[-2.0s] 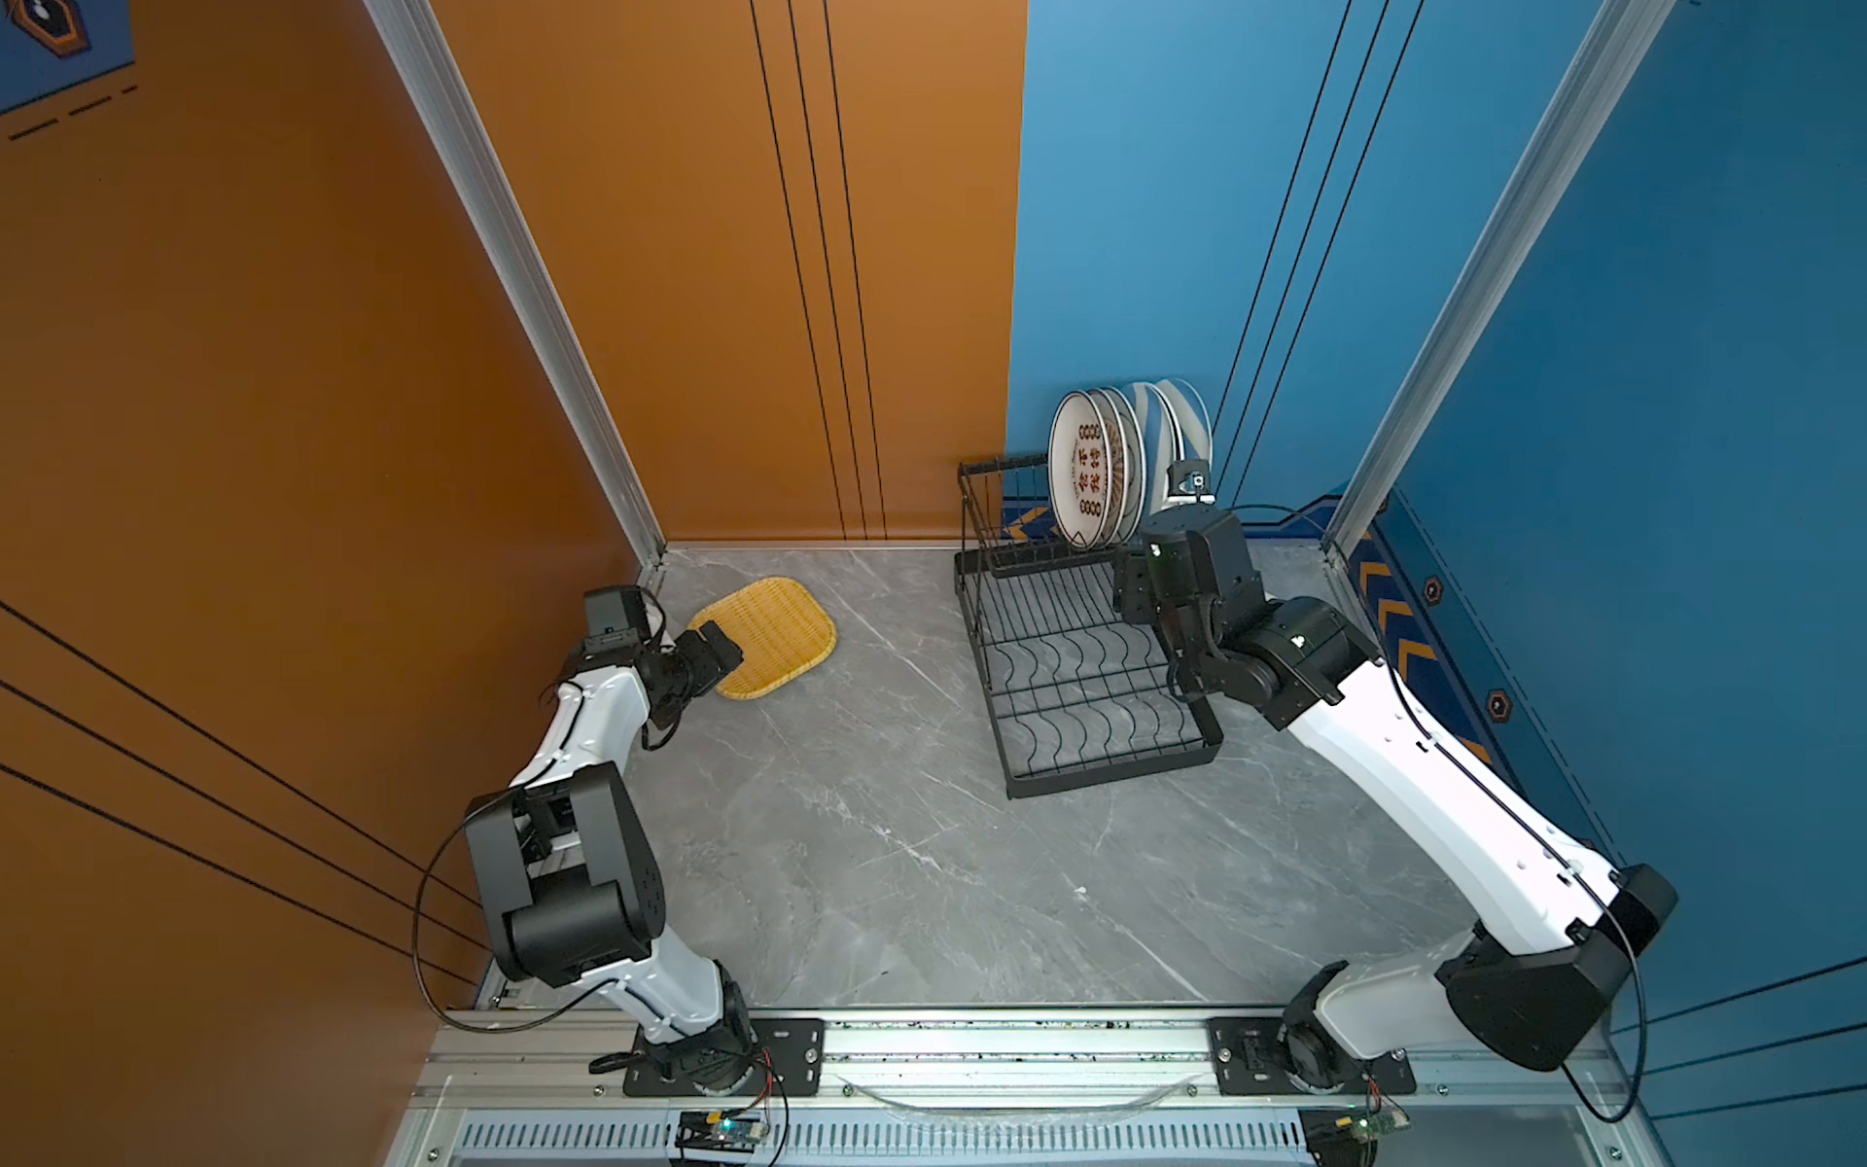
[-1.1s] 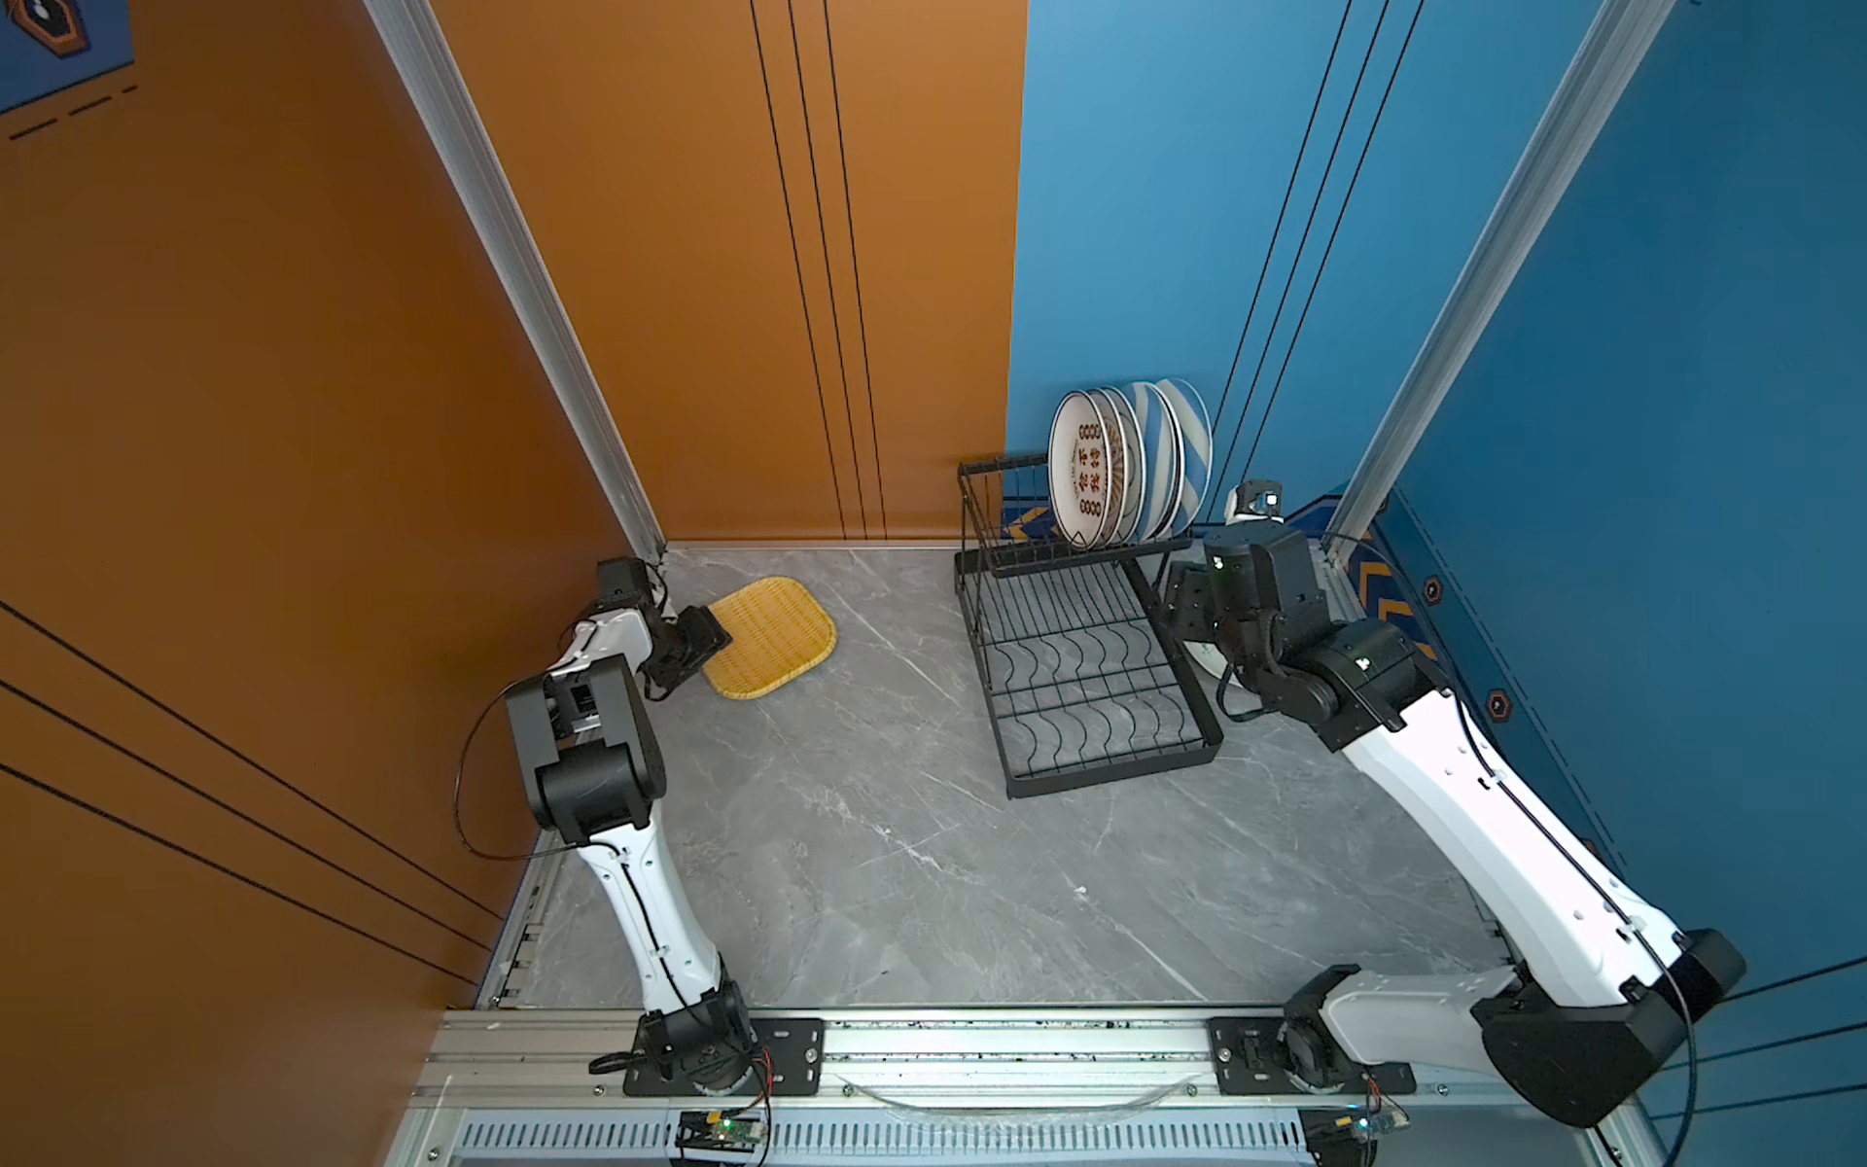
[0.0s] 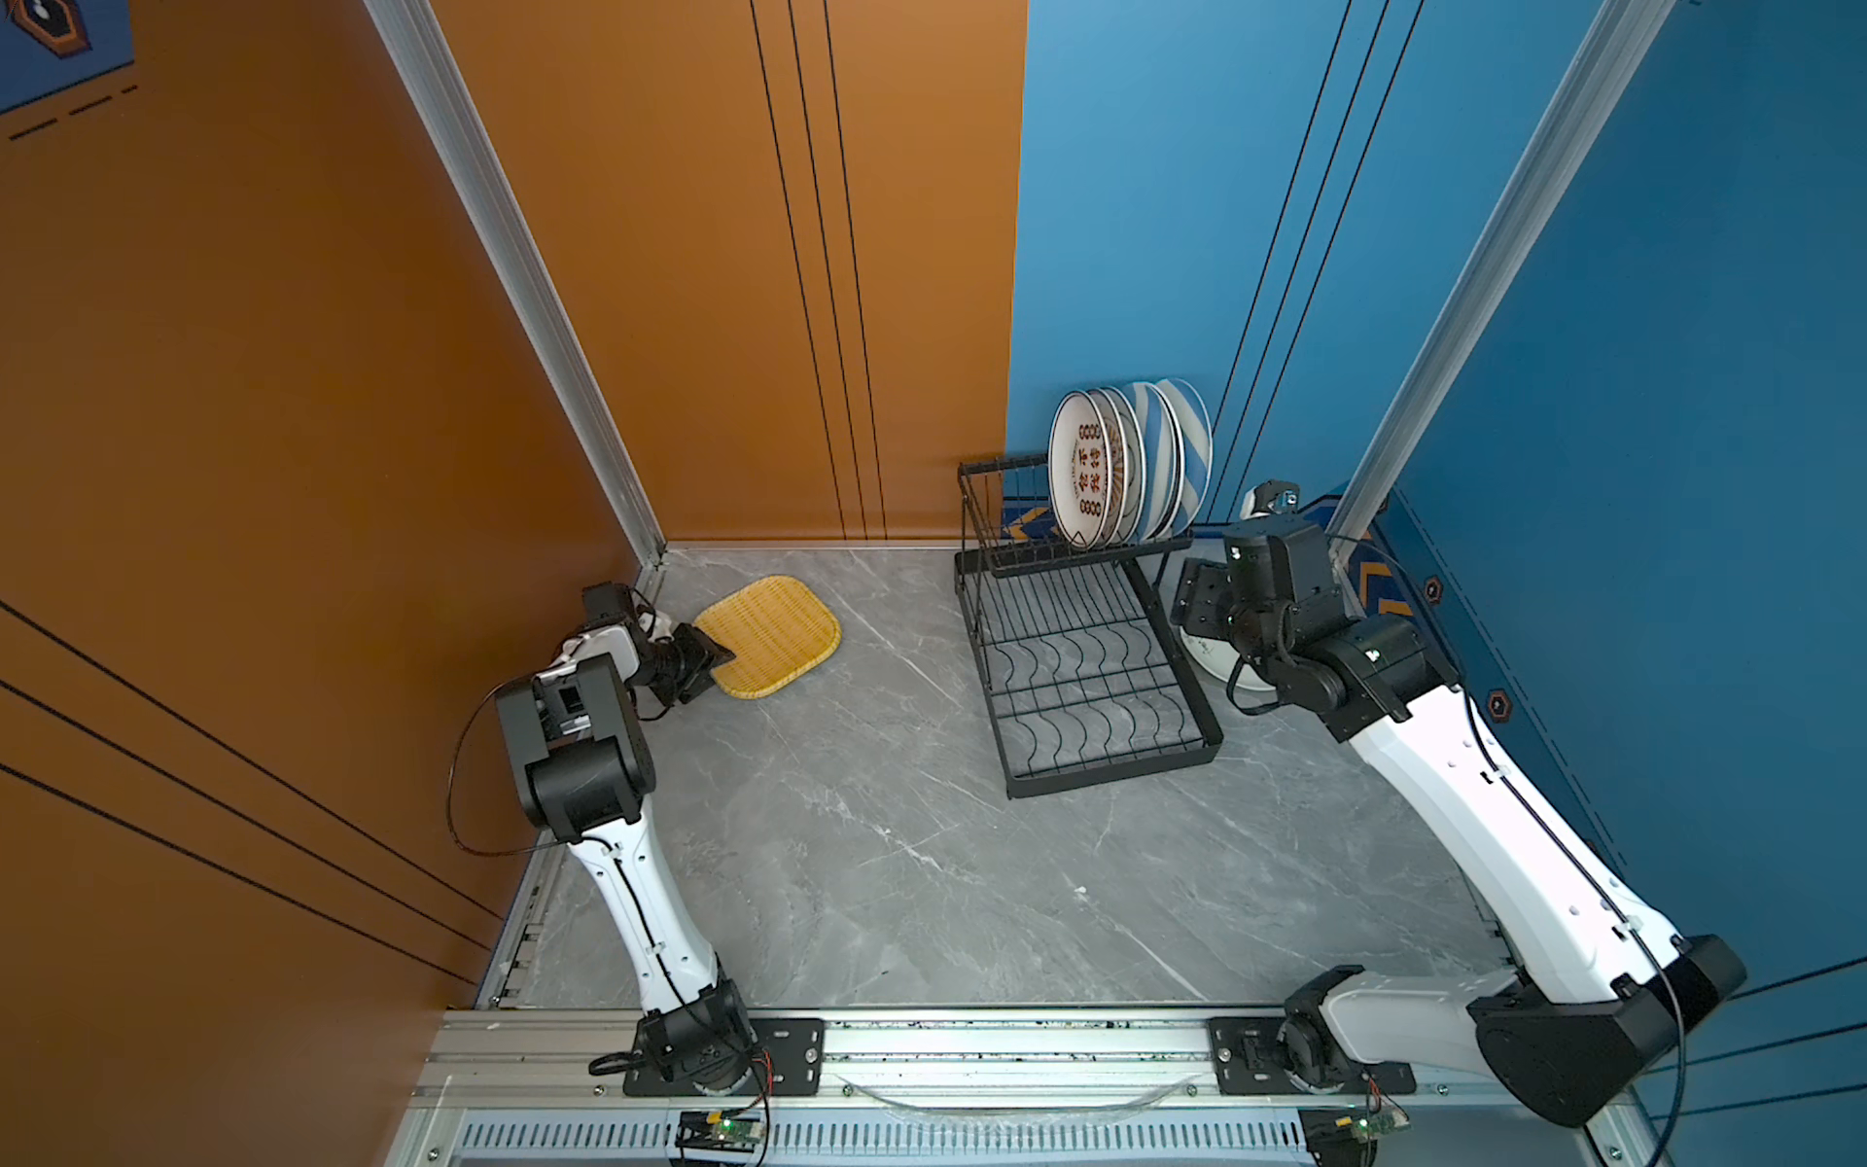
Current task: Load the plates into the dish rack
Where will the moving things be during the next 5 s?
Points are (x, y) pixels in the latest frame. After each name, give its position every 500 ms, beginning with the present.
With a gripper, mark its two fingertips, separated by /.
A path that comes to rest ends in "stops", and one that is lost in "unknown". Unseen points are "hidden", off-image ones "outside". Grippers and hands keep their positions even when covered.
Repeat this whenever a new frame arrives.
yellow woven square plate: (767, 636) (773, 632) (779, 630) (789, 637) (812, 658) (837, 685) (864, 687) (906, 689) (953, 695) (969, 700) (973, 696)
robot's left gripper: (715, 678)/(733, 655) (723, 671)/(733, 656) (733, 664)/(736, 657) (739, 666)/(742, 660) (765, 679)/(768, 673) (786, 693)/(790, 687) (802, 700)/(806, 694) (848, 698)/(852, 693) (887, 708)/(890, 703) stops
robot's right gripper: (1185, 575)/(1252, 586) (1185, 580)/(1251, 592) (1180, 597)/(1247, 611) (1162, 640)/(1240, 662) (1129, 659)/(1200, 679) (1098, 667)/(1163, 686) (1071, 684)/(1133, 702) (1030, 682)/(1079, 703) (1016, 669)/(1045, 697) (1011, 665)/(1022, 687) (1011, 672)/(1014, 682)

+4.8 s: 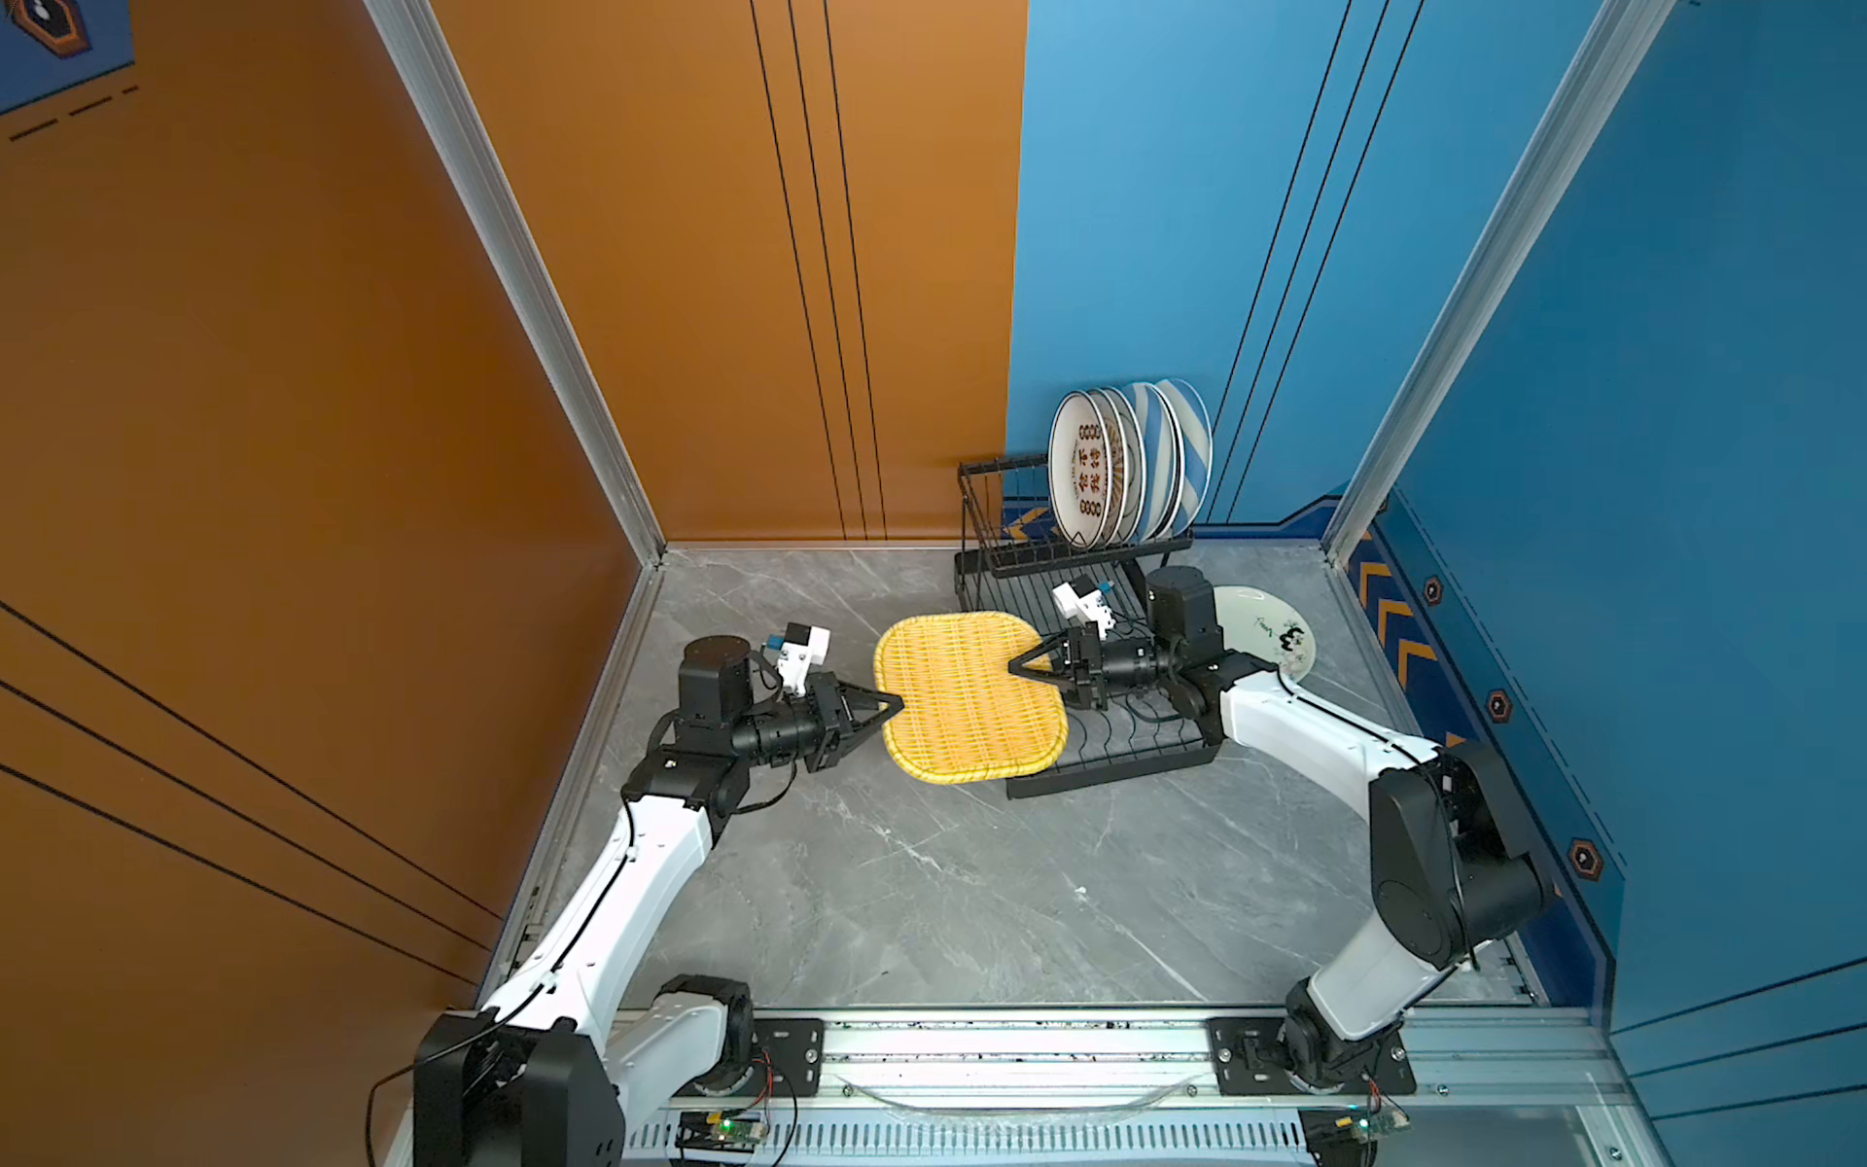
yellow woven square plate: (971, 697) (978, 694) (1007, 682) (1070, 608) (1090, 508) (1066, 450) (1062, 435) (1061, 436) (1059, 441) (1059, 437) (1059, 453)
robot's left gripper: (899, 708)/(902, 703) (901, 708)/(903, 703) (888, 706)/(904, 682) (876, 683)/(902, 648) (883, 691)/(915, 657) stops
robot's right gripper: (1010, 668)/(1015, 681) (1012, 676)/(1013, 679) (1046, 668)/(1049, 671) (1125, 593)/(1129, 595) (1132, 501)/(1138, 502) (1099, 445)/(1106, 445) (1092, 430)/(1100, 430) (1085, 440)/(1093, 440) (1084, 439)/(1092, 439) (1082, 439)/(1090, 439) (1079, 462)/(1086, 462)

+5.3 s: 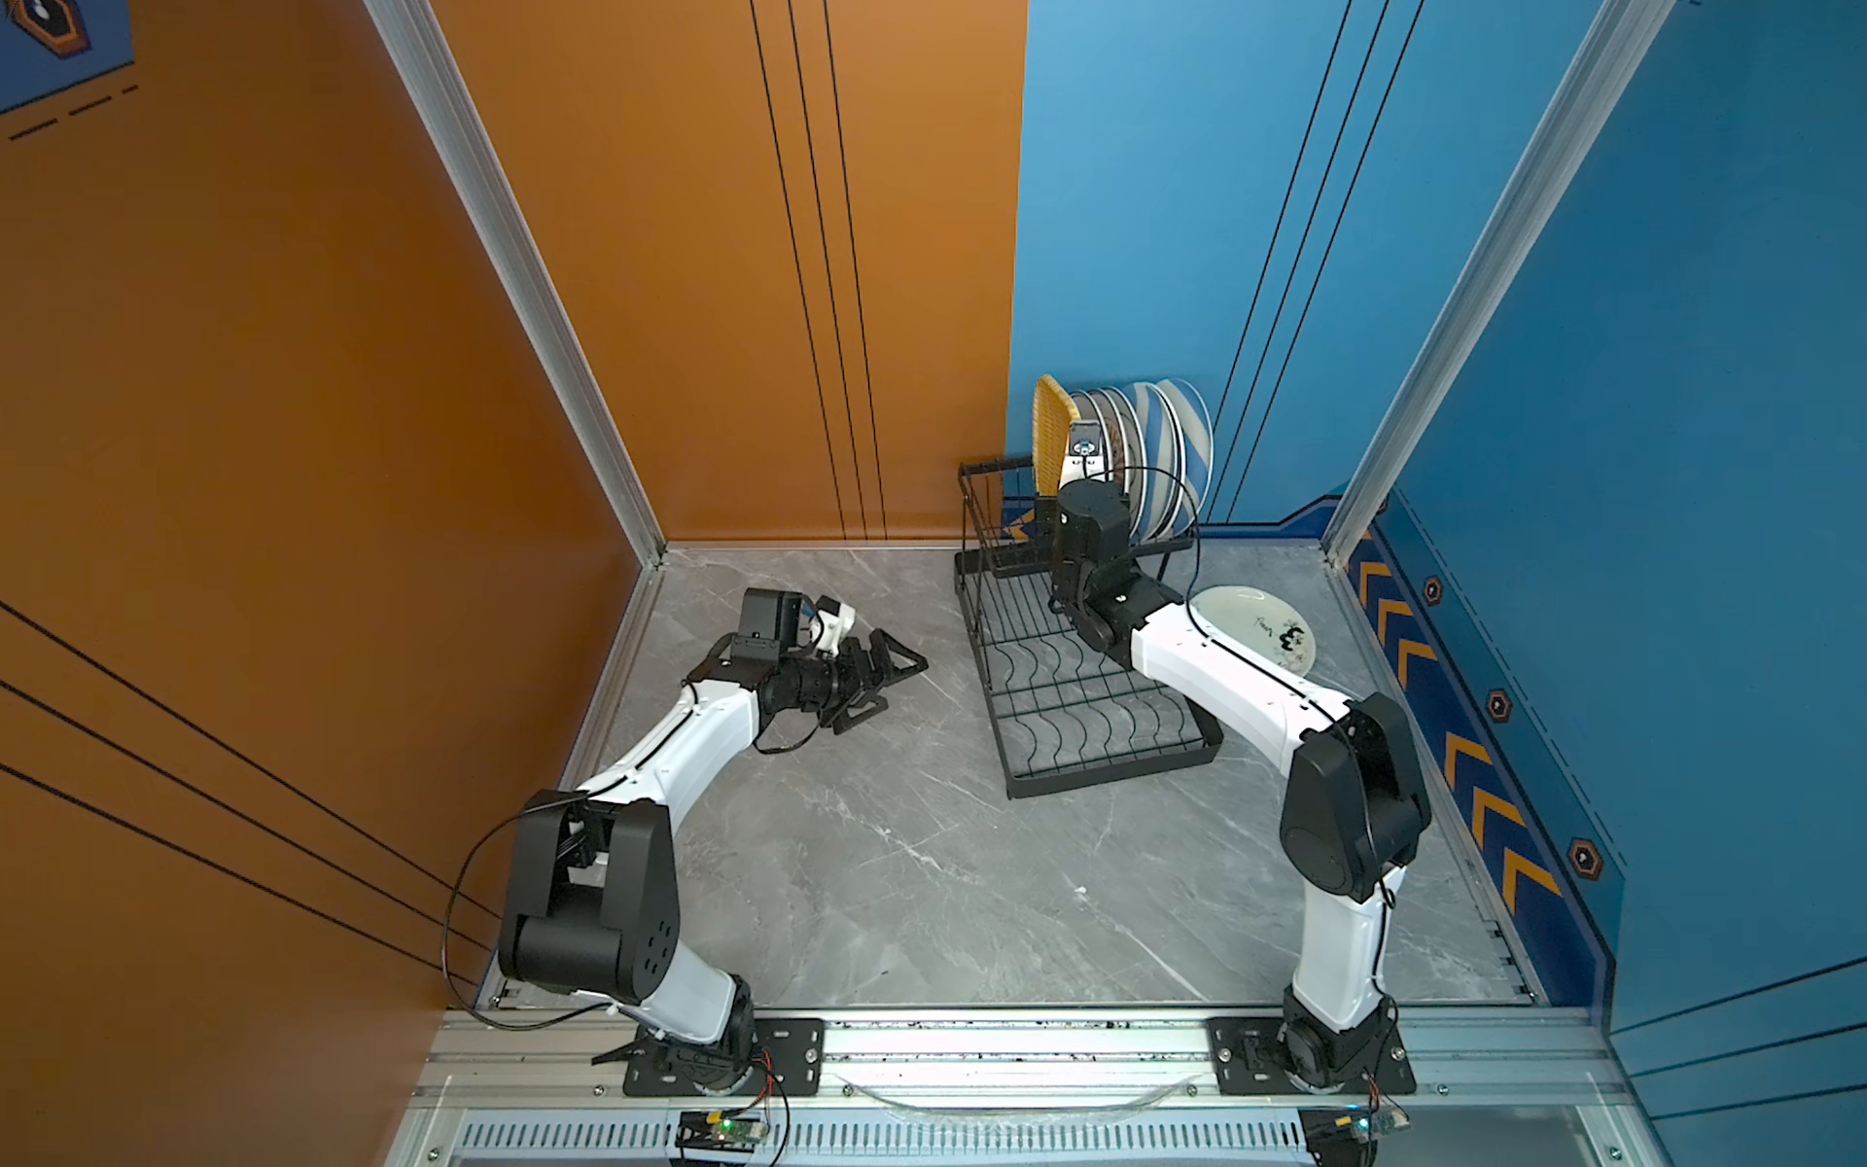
robot's left gripper: (887, 702)/(925, 664) (887, 701)/(925, 663) (887, 699)/(925, 661) (888, 698)/(926, 661) (892, 701)/(930, 664) (897, 709)/(938, 672) (904, 716)/(947, 681) stops
robot's right gripper: (1080, 467)/(1087, 467) (1074, 461)/(1117, 462) (1092, 458)/(1146, 462) (1110, 471)/(1172, 478) (1208, 537)/(1272, 558) (1270, 631)/(1318, 673) (1276, 672)/(1309, 721) (1277, 672)/(1301, 722) (1278, 670)/(1289, 703) (1278, 665)/(1282, 685) (1277, 669)/(1278, 672)

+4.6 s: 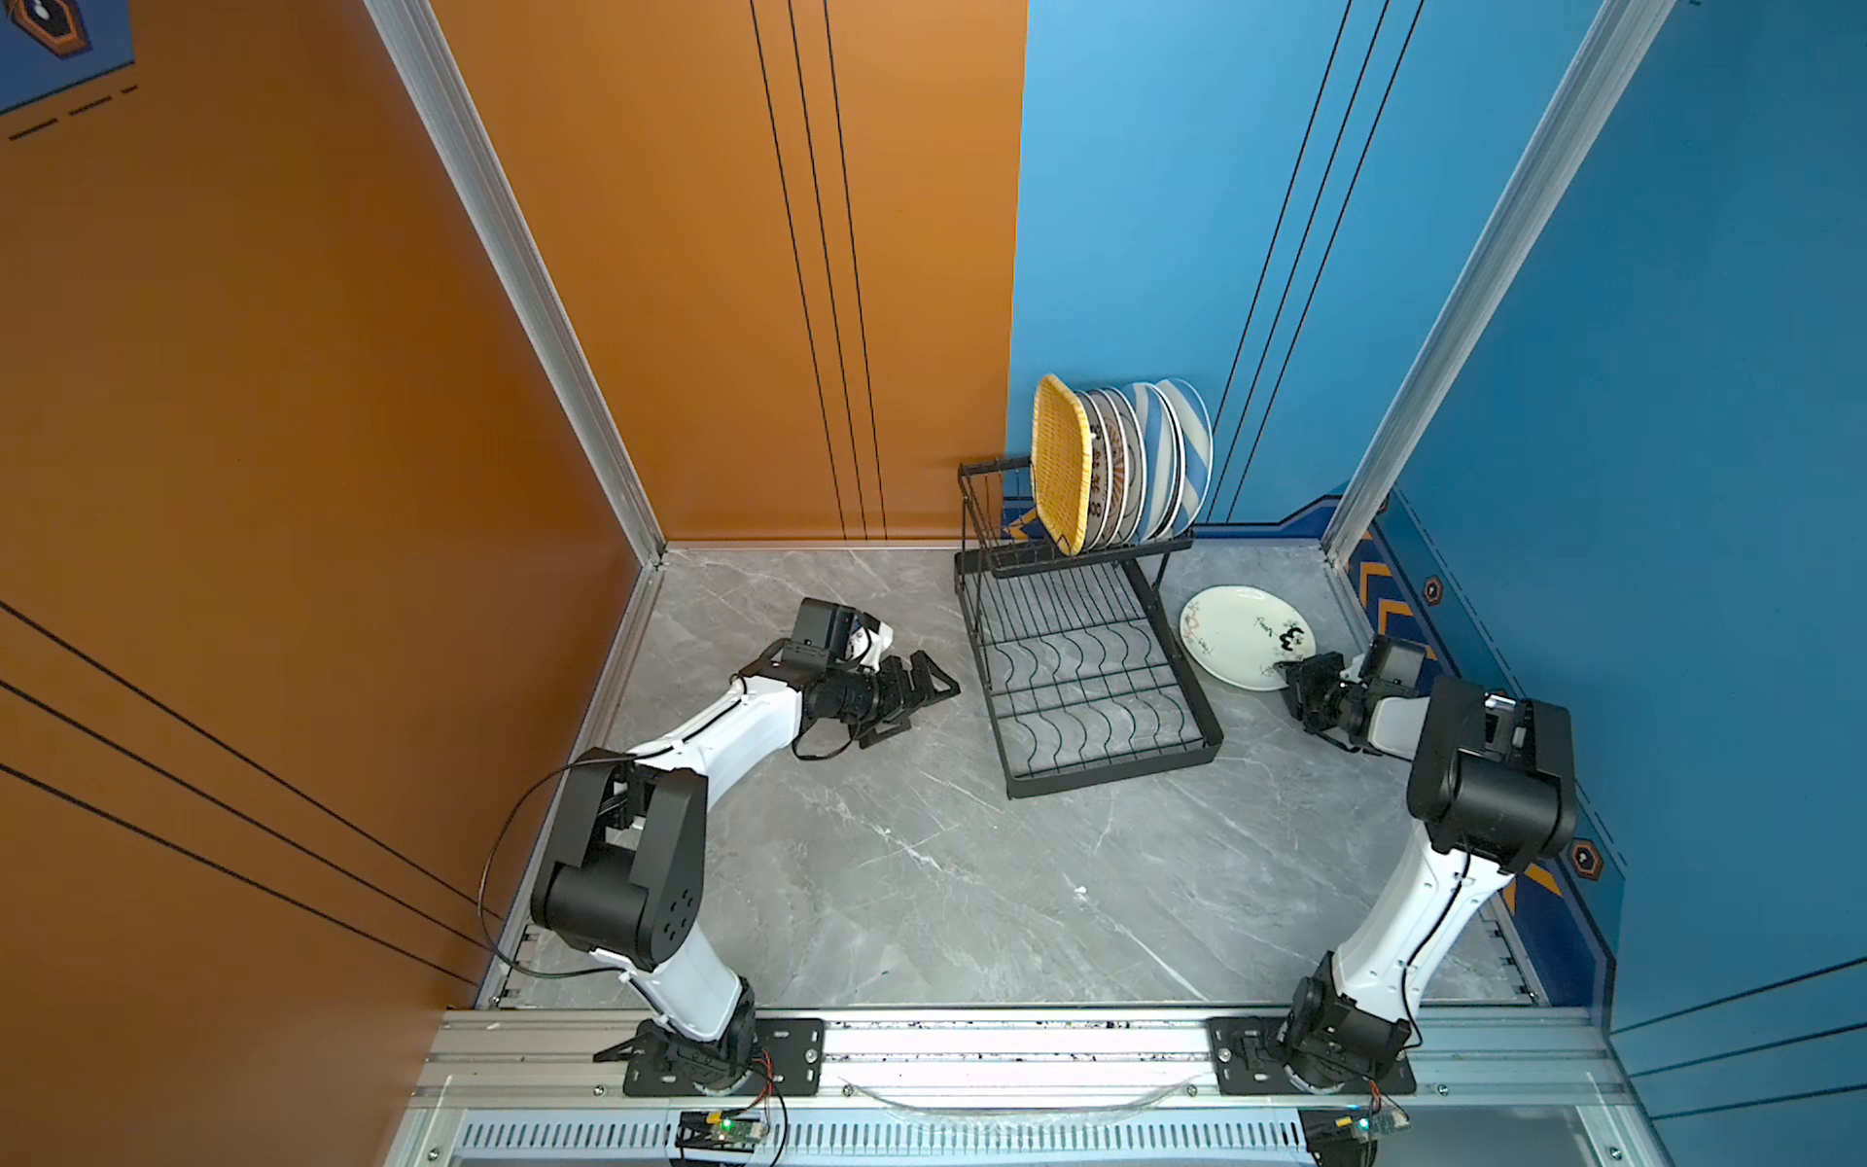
white round floral plate: (1248, 636) (1243, 630) (1250, 634) (1257, 643) (1257, 647) (1189, 673) (1103, 705) (1062, 702) (1050, 690) (1044, 682) (1039, 674)
robot's left gripper: (912, 722)/(959, 690) (912, 722)/(958, 690) (912, 722)/(959, 690) (917, 722)/(963, 692) (931, 714)/(974, 687) (958, 721)/(1000, 697) (997, 702)/(1022, 686) (1006, 696)/(1018, 687) (1003, 688)/(1007, 685) (1000, 684)/(1004, 680) (992, 680)/(996, 675)
robot's right gripper: (1278, 666)/(1281, 683) (1278, 669)/(1278, 672) (1280, 674)/(1280, 677) (1302, 670)/(1302, 673) (1313, 681)/(1313, 684) (1244, 713)/(1245, 716) (1161, 737)/(1163, 740) (1123, 726)/(1125, 729) (1100, 701)/(1106, 713) (1081, 675)/(1088, 687) (1076, 661)/(1078, 666)

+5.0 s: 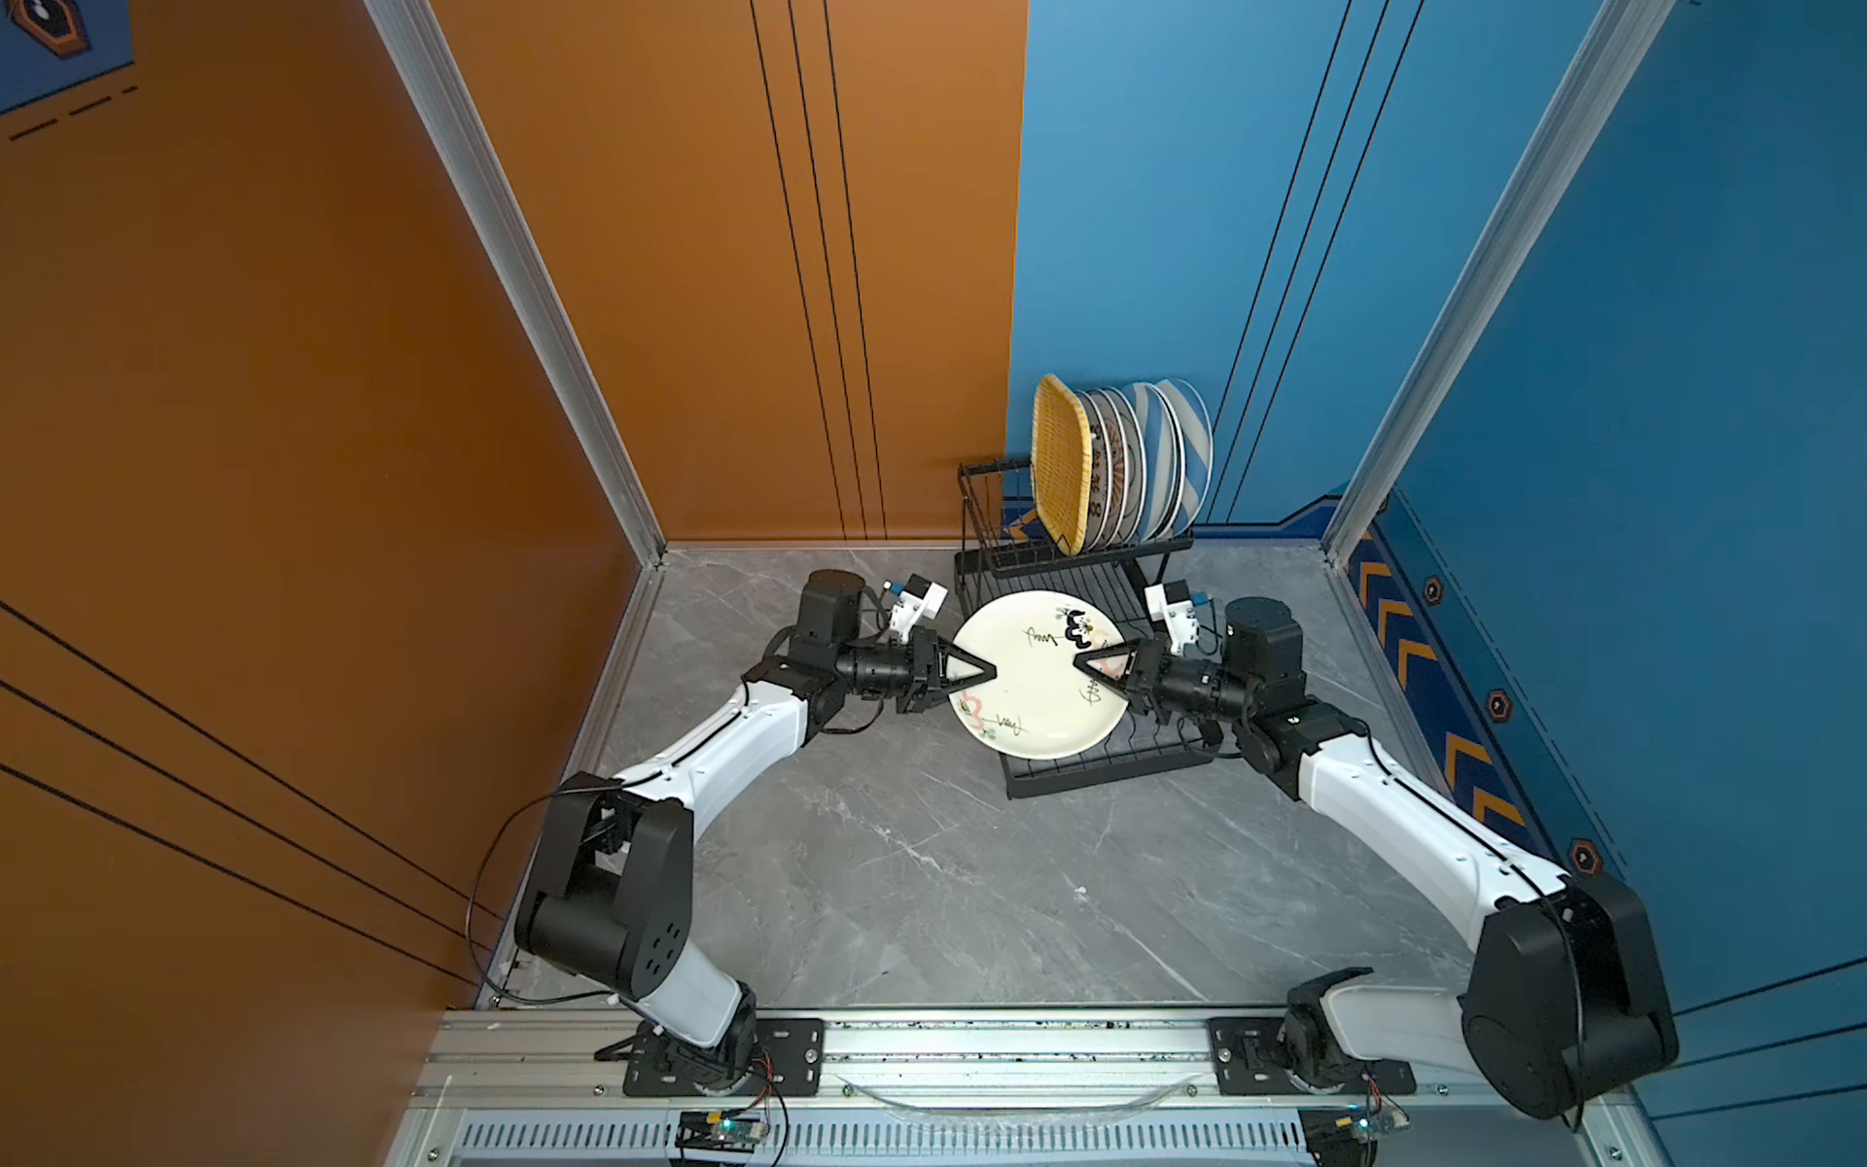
white round floral plate: (1039, 674) (1063, 644) (1051, 563) (1025, 486) (1026, 458) (1039, 462) stops
robot's left gripper: (992, 680)/(996, 675) (934, 691)/(963, 663) (903, 702)/(945, 675) (896, 707)/(941, 682) (895, 706)/(940, 682) (893, 705)/(939, 682) (892, 707)/(938, 682) (891, 706)/(936, 681) (890, 708)/(935, 684) (888, 707)/(933, 682) (865, 698)/(918, 679)
robot's right gripper: (1076, 661)/(1078, 666) (1103, 626)/(1110, 629) (1091, 545)/(1103, 544) (1053, 468)/(1065, 465) (1049, 434)/(1061, 431) (1065, 438)/(1076, 435) (1058, 454)/(1068, 451) (1063, 451)/(1073, 449) (1054, 450)/(1074, 446) (1037, 442)/(1076, 435) (1096, 459)/(1174, 453)

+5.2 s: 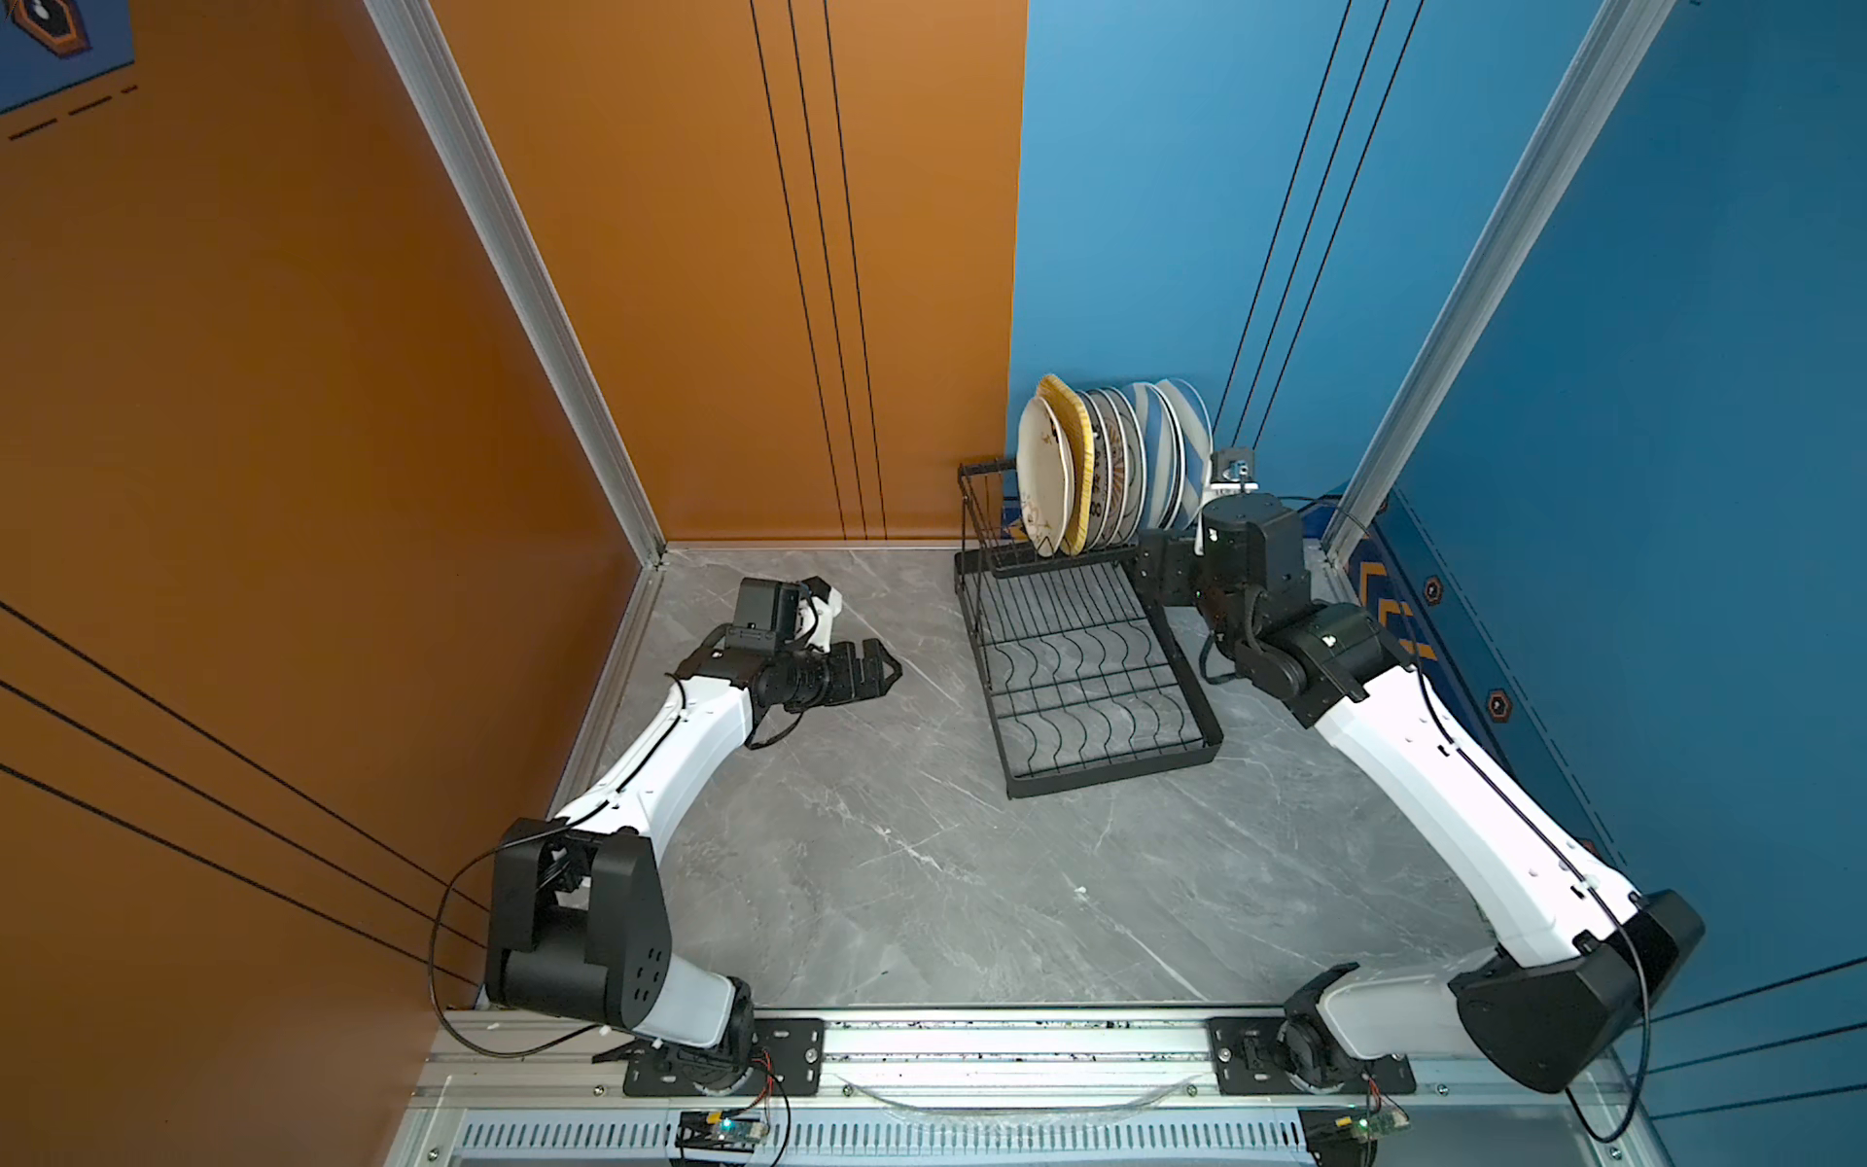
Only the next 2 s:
robot's left gripper: (840, 683)/(899, 671) (771, 671)/(838, 662) (732, 685)/(803, 678) (717, 712)/(789, 705) (720, 708)/(792, 701)
robot's right gripper: (1150, 532)/(1240, 532) (1237, 638)/(1317, 655) (1221, 686)/(1294, 696) stops

